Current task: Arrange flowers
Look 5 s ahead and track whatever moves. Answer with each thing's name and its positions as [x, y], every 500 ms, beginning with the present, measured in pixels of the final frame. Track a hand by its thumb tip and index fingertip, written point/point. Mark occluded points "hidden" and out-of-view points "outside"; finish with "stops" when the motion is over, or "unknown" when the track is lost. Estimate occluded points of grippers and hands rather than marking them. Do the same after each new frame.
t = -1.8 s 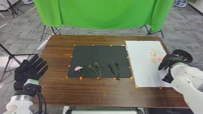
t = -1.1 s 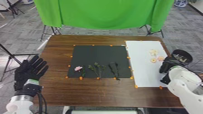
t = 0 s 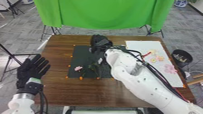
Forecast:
small blue flower: [91, 50] hidden hidden hidden [83, 61] stops
large pink flower: [170, 69] [170, 69] [170, 69] [170, 69] [170, 69] [170, 69] hidden hidden [170, 69] [171, 71] [167, 71]
left hand: [28, 59]/[39, 55] [30, 56]/[42, 52] [31, 55]/[43, 51] [31, 54]/[43, 50] [31, 55]/[42, 51] [28, 57]/[40, 53] [26, 60]/[38, 55] [25, 60]/[37, 56] stops
right hand: [93, 51]/[92, 48] [89, 58]/[87, 56] [87, 60]/[85, 58] [85, 62]/[83, 60] [85, 62]/[82, 60] [91, 51]/[93, 44] [119, 46]/[127, 36] [146, 55]/[150, 48] [163, 66]/[159, 67] [170, 72]/[167, 73] [167, 71]/[163, 72]

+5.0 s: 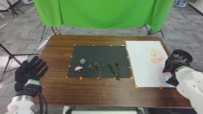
large pink flower: [167, 71] [142, 63] [110, 59] [95, 62] stops
small yellow-centred daisy: [154, 60] hidden [154, 60] [154, 60] [154, 60] [154, 60] [154, 60] [154, 61] [154, 63] [155, 65] [141, 58]
left hand: [25, 61]/[37, 57] [25, 61]/[37, 57] [28, 61]/[39, 56] [31, 60]/[42, 56] [32, 60]/[43, 56] [31, 61]/[41, 57] [28, 62]/[39, 58] stops
right hand: [167, 71]/[163, 72] [141, 62]/[137, 63] [111, 59]/[108, 58] [97, 63]/[93, 60] [96, 65]/[92, 64] [117, 63]/[111, 62] [142, 60]/[134, 59] [156, 60]/[149, 59] [156, 62]/[150, 62] [155, 64]/[151, 65] [142, 58]/[137, 59]

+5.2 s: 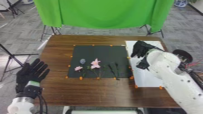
small yellow-centred daisy: [136, 56] [112, 60] [103, 64] [102, 64] [101, 63] [101, 63] [102, 65] hidden [103, 67] stops
left hand: [27, 64]/[38, 59] [29, 63]/[41, 58] [30, 62]/[41, 58] [30, 61]/[41, 57] [30, 61]/[41, 57] [30, 60]/[41, 56] [30, 60]/[41, 56] stops
right hand: [136, 56]/[131, 57] [113, 61]/[109, 61] [104, 64]/[101, 63] [103, 64]/[100, 63] [103, 64]/[100, 64] [103, 65]/[100, 64] [104, 66]/[101, 64] [105, 67]/[101, 65] [106, 66]/[100, 65] [124, 63]/[117, 62] [153, 59]/[144, 57]

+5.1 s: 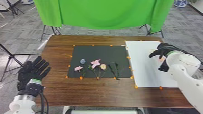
peach flower: [161, 59] [161, 60] [161, 63] [158, 67] [144, 66] [129, 65] [113, 64] [116, 63] [119, 61] [117, 63] [116, 64]
right hand: [159, 58]/[150, 56] [160, 60]/[154, 60] [162, 63]/[157, 64] [158, 66]/[154, 67] [145, 66]/[141, 66] [130, 65]/[127, 65] [115, 65]/[112, 63] [118, 62]/[116, 58] [121, 59]/[120, 53] [118, 63]/[116, 58] [118, 63]/[115, 60]

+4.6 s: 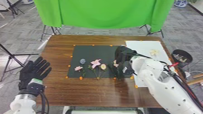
cream white flower: [154, 52] [154, 52] [154, 52] [154, 52] [154, 52] [154, 52] [154, 54] [152, 58] [147, 63] [129, 62] [127, 66]
left hand: [30, 62]/[41, 58] [30, 62]/[41, 58] [30, 62]/[41, 58] [31, 61]/[41, 57] [31, 61]/[42, 57] [32, 61]/[43, 56] [34, 59]/[44, 55] [34, 59]/[45, 55] [35, 59]/[45, 55] [34, 60]/[44, 56] [33, 60]/[44, 56]
right hand: [118, 63]/[116, 60] [118, 63]/[114, 60] [118, 64]/[113, 61] [126, 61]/[120, 59] [140, 56]/[133, 55] [153, 51]/[146, 51] [156, 53]/[149, 55] [153, 58]/[148, 60] [147, 63]/[143, 64] [130, 65]/[128, 61] [127, 61]/[127, 55]

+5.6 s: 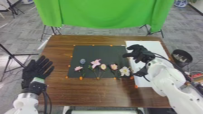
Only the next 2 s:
left hand: [33, 60]/[44, 56] [28, 54]/[37, 50] [21, 52]/[32, 47] stops
right hand: [123, 56]/[127, 48] [138, 47]/[140, 33] [136, 48]/[140, 35] [138, 48]/[142, 35] [140, 48]/[143, 35]

